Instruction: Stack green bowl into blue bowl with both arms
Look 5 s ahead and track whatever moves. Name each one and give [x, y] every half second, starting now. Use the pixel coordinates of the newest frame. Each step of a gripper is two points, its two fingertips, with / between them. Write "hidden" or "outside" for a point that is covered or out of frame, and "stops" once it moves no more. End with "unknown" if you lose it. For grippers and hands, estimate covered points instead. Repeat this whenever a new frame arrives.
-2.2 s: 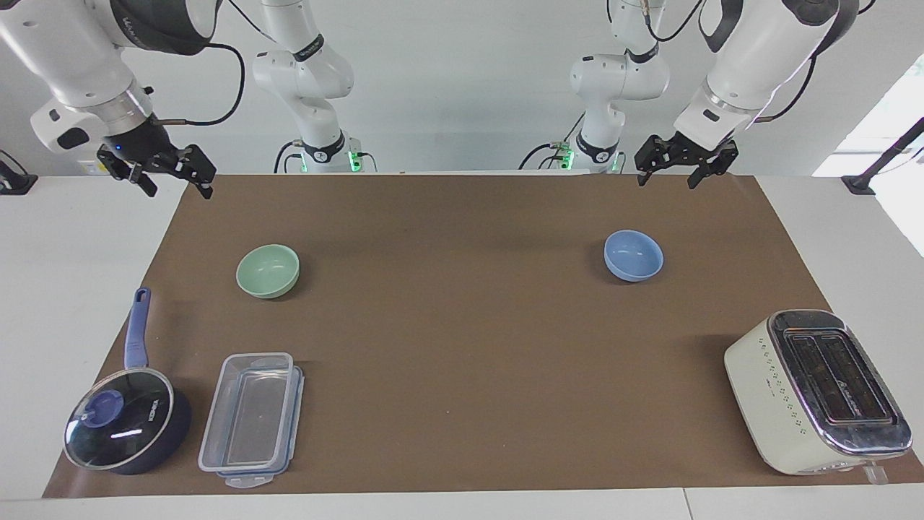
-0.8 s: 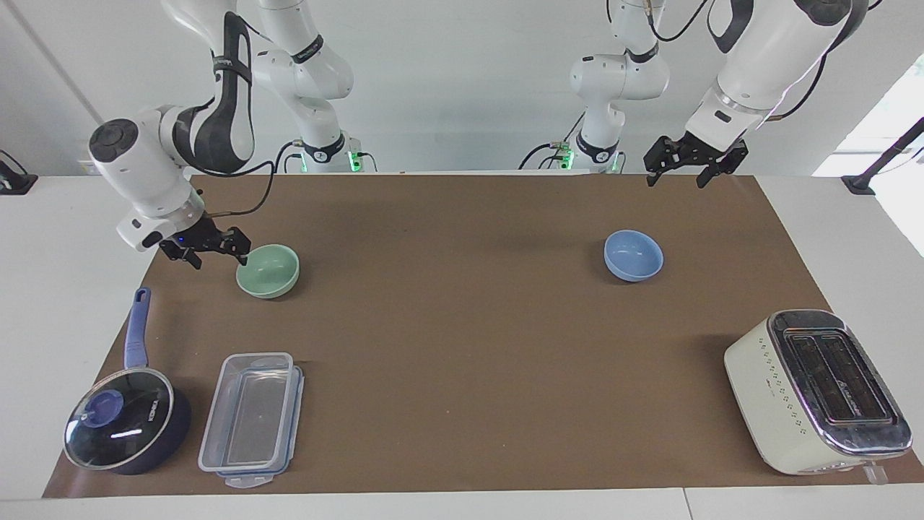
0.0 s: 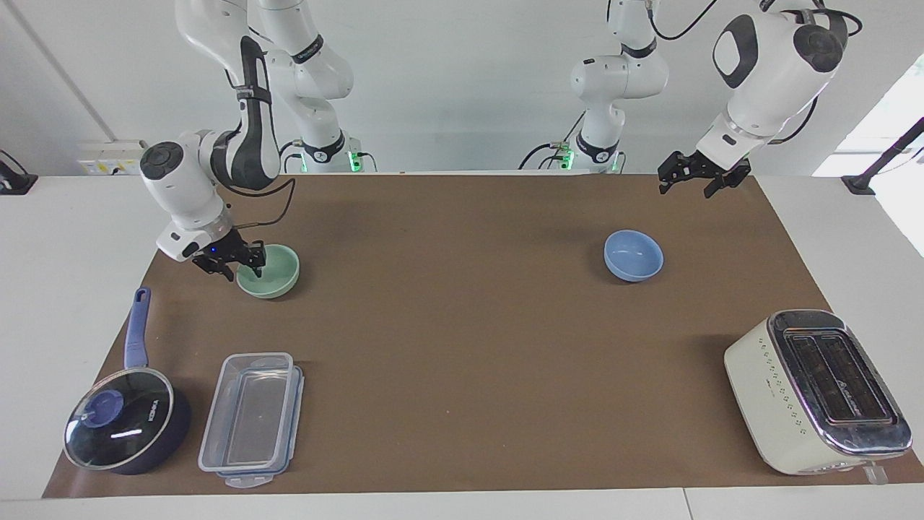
green bowl: [269, 272] [271, 271] [271, 265] [261, 250] [278, 235] [308, 224] [308, 224] [308, 224] [308, 224] [319, 225] [395, 237]
blue bowl: [634, 256] [634, 256] [634, 256] [634, 256] [632, 255] [630, 251] [587, 251] [502, 258] [495, 266] stops
robot's left gripper: [665, 191]/[706, 194] [648, 221]/[685, 223] [647, 253]/[682, 253] [641, 255]/[672, 256] [646, 256]/[657, 256] [655, 255]/[656, 255] [576, 247]/[578, 247] [519, 270]/[521, 270] [517, 271]/[521, 272] [501, 256]/[536, 263] [570, 212]/[610, 219]
robot's right gripper: [231, 279]/[259, 275] [244, 277]/[252, 276] [246, 273]/[248, 273] [227, 260]/[229, 259] [251, 236]/[254, 235] [275, 233]/[277, 233] [275, 233]/[277, 233] [275, 233]/[278, 233] [276, 233]/[278, 233] [296, 234]/[298, 233] [395, 241]/[397, 241]

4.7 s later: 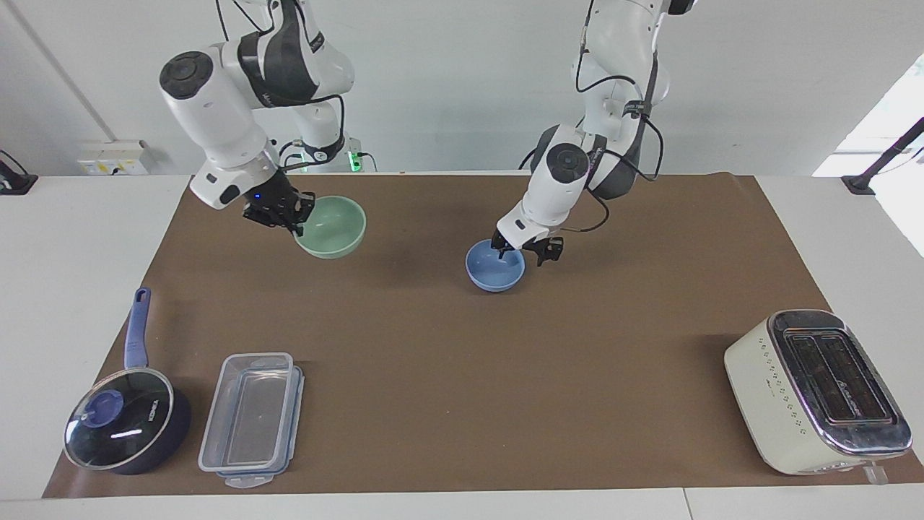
green bowl: [329, 227] [450, 245] [484, 246] [495, 248] [496, 254] [498, 259] stops
robot's left gripper: [512, 236]/[550, 243] [623, 204]/[663, 210] [671, 202]/[715, 204] [686, 170]/[734, 169] [688, 192]/[736, 190] [684, 199]/[731, 197] stops
robot's right gripper: [343, 235]/[346, 234] [435, 250]/[437, 250] [461, 249]/[463, 249] [468, 249]/[470, 249] [465, 255]/[467, 255] [468, 262]/[471, 262] [465, 262]/[474, 262] [440, 243]/[479, 246] [334, 243]/[377, 248] [192, 190]/[240, 196] [156, 196]/[205, 201]

